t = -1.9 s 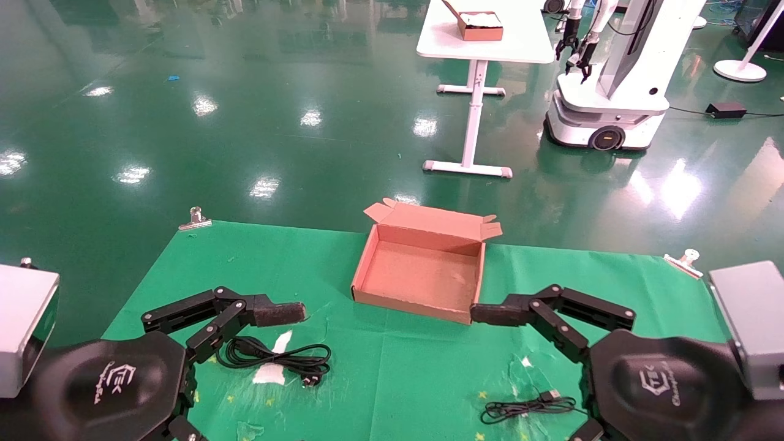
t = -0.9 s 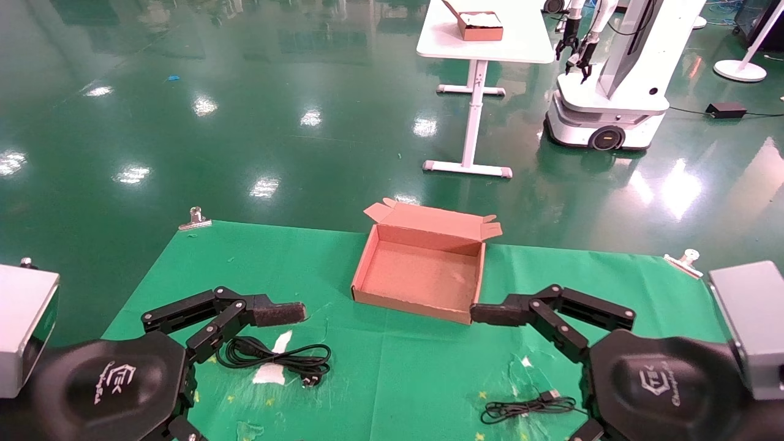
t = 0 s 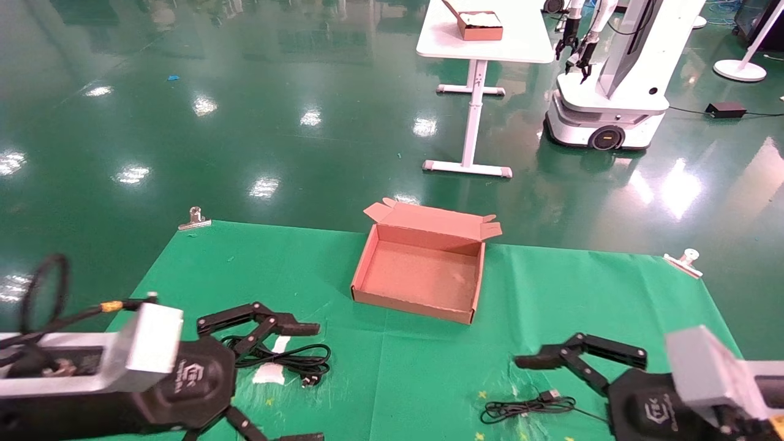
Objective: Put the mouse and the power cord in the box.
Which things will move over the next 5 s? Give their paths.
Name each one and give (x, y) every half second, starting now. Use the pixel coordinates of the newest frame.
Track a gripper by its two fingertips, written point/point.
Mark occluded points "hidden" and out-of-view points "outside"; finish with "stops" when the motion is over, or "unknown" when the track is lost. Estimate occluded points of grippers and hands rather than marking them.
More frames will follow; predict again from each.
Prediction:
black coiled power cord: (274, 360) (274, 360) (274, 360) (274, 360) (274, 360) (274, 360) (276, 360) (279, 347) (281, 313) (287, 259) (317, 136)
black wired mouse: (646, 415) (646, 415) (646, 415) (646, 415) (646, 415) (646, 415) (645, 414) (643, 409) (640, 398) (612, 353) (496, 219)
robot's left gripper: (315, 423)/(315, 341) (302, 400)/(313, 340) (277, 367)/(291, 321) (264, 371)/(281, 327) (260, 374)/(278, 331) (262, 372)/(278, 334) (268, 365)/(278, 341) (273, 358)/(276, 349) (272, 339)/(274, 333) (279, 262)/(279, 255) (327, 141)/(325, 134)
robot's right gripper: outside/(522, 361) (573, 440)/(569, 377) (579, 425)/(564, 370) (558, 412)/(538, 361) (551, 417)/(534, 366) (549, 414)/(534, 368) (543, 406)/(533, 377) (538, 397)/(535, 387) (540, 383)/(539, 378) (567, 289)/(566, 285) (500, 183)/(500, 179)

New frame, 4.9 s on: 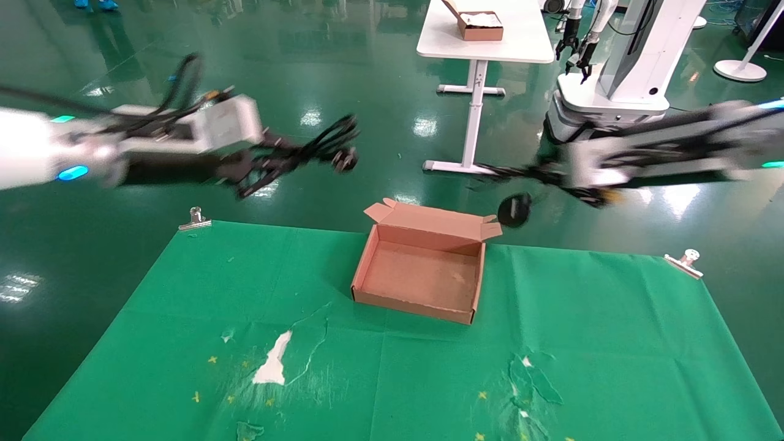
black coiled power cord: (303, 152) (374, 71) (368, 110) (362, 150) (386, 202) (429, 262) (427, 272) (425, 282) (423, 291) stops
black wired mouse: (514, 208) (424, 263) (428, 266) (432, 268) (433, 270) (432, 271) (432, 269) stops
robot's left gripper: (313, 164)/(311, 157) (366, 98)/(363, 91) (364, 140)/(362, 133) (351, 167)/(350, 160) (372, 193)/(371, 187) (412, 251)/(411, 245) (432, 255)/(431, 249) (434, 258)/(432, 249) (433, 295)/(424, 271) (424, 323)/(404, 281) (388, 343)/(368, 285)
robot's right gripper: (522, 192)/(522, 188) (451, 197)/(451, 194) (441, 235)/(442, 232) (441, 244)/(442, 240) (484, 211)/(487, 200) (554, 138)/(561, 103) (596, 142)/(604, 87) (596, 145)/(605, 86) (556, 165)/(572, 107) (516, 198)/(539, 140) (491, 253)/(514, 188)

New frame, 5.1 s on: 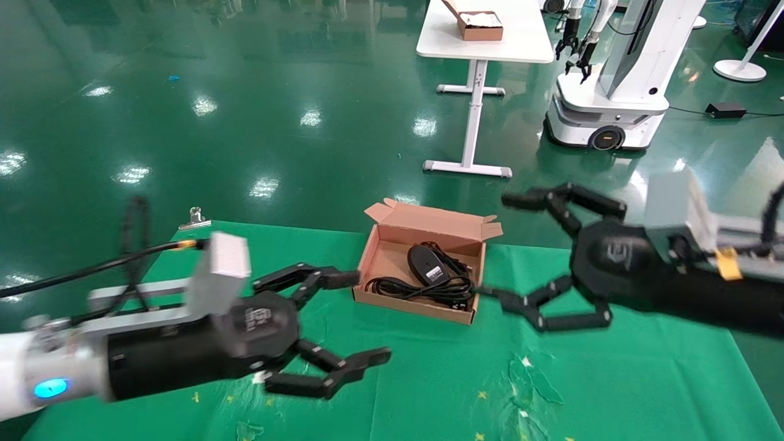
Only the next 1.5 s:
robot's left gripper: (378, 350)/(358, 287) (305, 424)/(302, 321) outside/(289, 334) outside/(292, 330)
robot's right gripper: (487, 270)/(509, 202) (478, 396)/(487, 298) (479, 438)/(483, 326) (478, 424)/(484, 317)

